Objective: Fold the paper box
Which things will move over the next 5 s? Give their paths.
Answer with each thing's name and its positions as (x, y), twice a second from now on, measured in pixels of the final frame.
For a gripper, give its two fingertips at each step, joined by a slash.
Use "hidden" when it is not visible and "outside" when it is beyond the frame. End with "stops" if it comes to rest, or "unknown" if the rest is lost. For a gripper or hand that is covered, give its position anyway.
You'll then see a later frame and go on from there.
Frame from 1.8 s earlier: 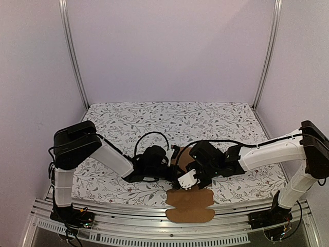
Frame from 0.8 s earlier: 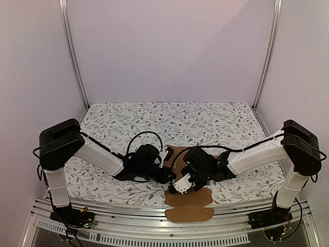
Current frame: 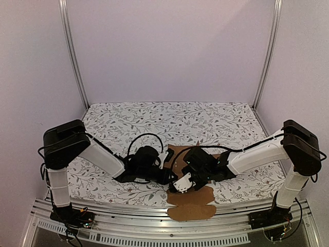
brown cardboard box blank: (188, 180) (188, 180) (190, 179) (183, 176) (182, 175) (184, 175) (187, 175) stops
robot's left gripper: (177, 178)/(177, 178) (180, 177)/(181, 177) (184, 175)/(184, 175) (176, 173)/(176, 173) (170, 172)/(171, 172) (177, 173)/(178, 173) (179, 173)/(179, 173) (179, 173)/(179, 173) (173, 173)/(175, 173) (148, 120)/(161, 124) (157, 144)/(166, 149)
robot's right gripper: (184, 178)/(184, 178) (183, 178)/(183, 178) (192, 178)/(190, 175) (204, 148)/(207, 139) (197, 168)/(203, 164) (219, 150)/(228, 149) (212, 142)/(220, 142) (198, 144)/(204, 143) (199, 144)/(199, 144) (192, 135)/(192, 135) (183, 139)/(183, 139)

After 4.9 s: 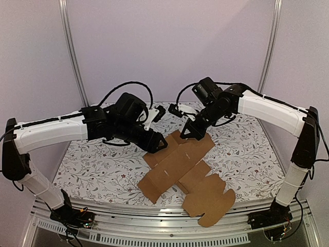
brown cardboard box blank: (188, 176) (191, 176) (193, 175) (192, 173) (190, 169) (188, 166) (185, 168) (187, 171) (186, 173) (185, 175) (184, 176)
robot's left gripper: (156, 140)/(166, 146) (157, 145)/(166, 148) (167, 151)/(169, 152) (166, 154)/(166, 154) (161, 149)/(161, 149) (159, 148)/(159, 148) (157, 150)/(157, 150) (158, 153)/(158, 153) (156, 157)/(156, 157) (155, 158)/(155, 158) (151, 146)/(155, 145)
robot's right gripper: (182, 136)/(182, 136) (185, 140)/(185, 140) (185, 139)/(185, 139) (193, 151)/(195, 143) (208, 153)/(210, 146) (203, 156)/(205, 151) (199, 162)/(199, 162) (195, 164)/(196, 163) (190, 170)/(191, 164) (188, 177)/(189, 171) (186, 177)/(189, 172)

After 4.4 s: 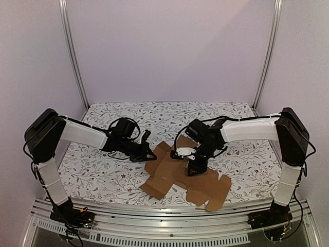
robot's left gripper: (155, 158)/(155, 158) (153, 150)/(156, 149) (160, 142)/(161, 142) (168, 175)/(168, 175) (177, 175)/(177, 175) (178, 177)/(178, 177) (188, 183)/(188, 183) (186, 185)/(186, 185) (182, 174)/(182, 174) (177, 186)/(178, 186) (181, 181)/(182, 181)

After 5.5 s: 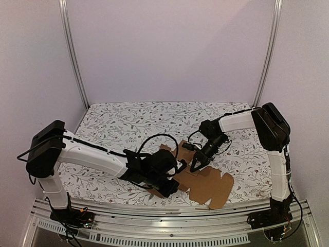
brown cardboard box blank: (188, 175) (187, 176) (187, 176) (187, 176) (187, 176) (188, 175) (183, 172) (180, 172) stops
robot's left gripper: (176, 191)/(176, 191) (180, 190)/(180, 190) (181, 185)/(181, 185) (186, 181)/(186, 181) (187, 181)/(188, 181) (188, 180)/(188, 180) (171, 168)/(172, 168) (144, 130)/(156, 133) (140, 146)/(151, 146) (149, 149)/(150, 149) (150, 145)/(150, 145)
robot's right gripper: (192, 171)/(193, 171) (192, 171)/(193, 171) (192, 171)/(193, 171) (192, 171)/(193, 171) (193, 171)/(193, 171) (194, 171)/(195, 171) (198, 172)/(199, 172) (209, 139)/(211, 135) (209, 138)/(214, 128) (211, 142)/(215, 133) (209, 131)/(212, 121)

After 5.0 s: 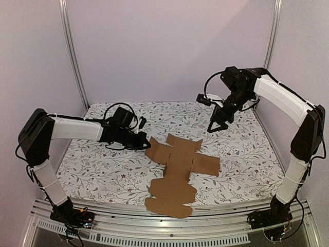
brown cardboard box blank: (178, 173) (183, 163) (183, 163) (184, 168) (186, 172) (183, 180) (182, 180) (181, 179) (182, 176) (180, 176) (180, 173)
robot's left gripper: (150, 146)/(150, 146) (153, 135)/(153, 135) (152, 136)/(152, 136) (155, 142)/(156, 142) (143, 139)/(149, 141) (137, 154)/(144, 154) (148, 160)/(153, 159) (154, 154)/(155, 154) (156, 149)/(156, 149) (155, 150)/(155, 150) (152, 147)/(152, 147)
robot's right gripper: (209, 131)/(212, 121) (205, 134)/(208, 125) (201, 133)/(201, 127) (197, 144)/(197, 144) (195, 136)/(195, 136) (192, 140)/(192, 138) (189, 143)/(190, 138) (195, 137)/(197, 131) (194, 144)/(196, 139) (194, 143)/(195, 142) (193, 144)/(194, 143)

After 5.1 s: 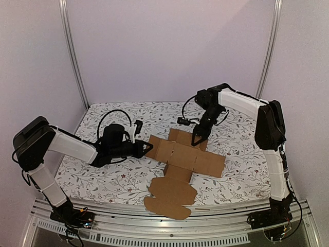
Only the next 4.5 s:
brown cardboard box blank: (180, 171) (181, 171) (182, 170) (184, 173) (187, 172) (184, 166) (185, 162) (186, 165) (184, 162) (183, 160)
robot's left gripper: (152, 146)/(152, 146) (153, 147)/(153, 147) (153, 147)/(153, 147) (148, 145)/(153, 146) (135, 155)/(141, 154) (143, 150)/(148, 149) (152, 144)/(156, 144) (158, 146)/(162, 147) (154, 144)/(160, 145) (154, 137)/(154, 137)
robot's right gripper: (193, 145)/(194, 144) (194, 144)/(195, 143) (193, 139)/(193, 139) (194, 143)/(194, 143) (195, 142)/(195, 142) (187, 131)/(187, 131) (187, 133)/(187, 133) (188, 134)/(188, 134) (188, 132)/(188, 132) (187, 129)/(187, 128)

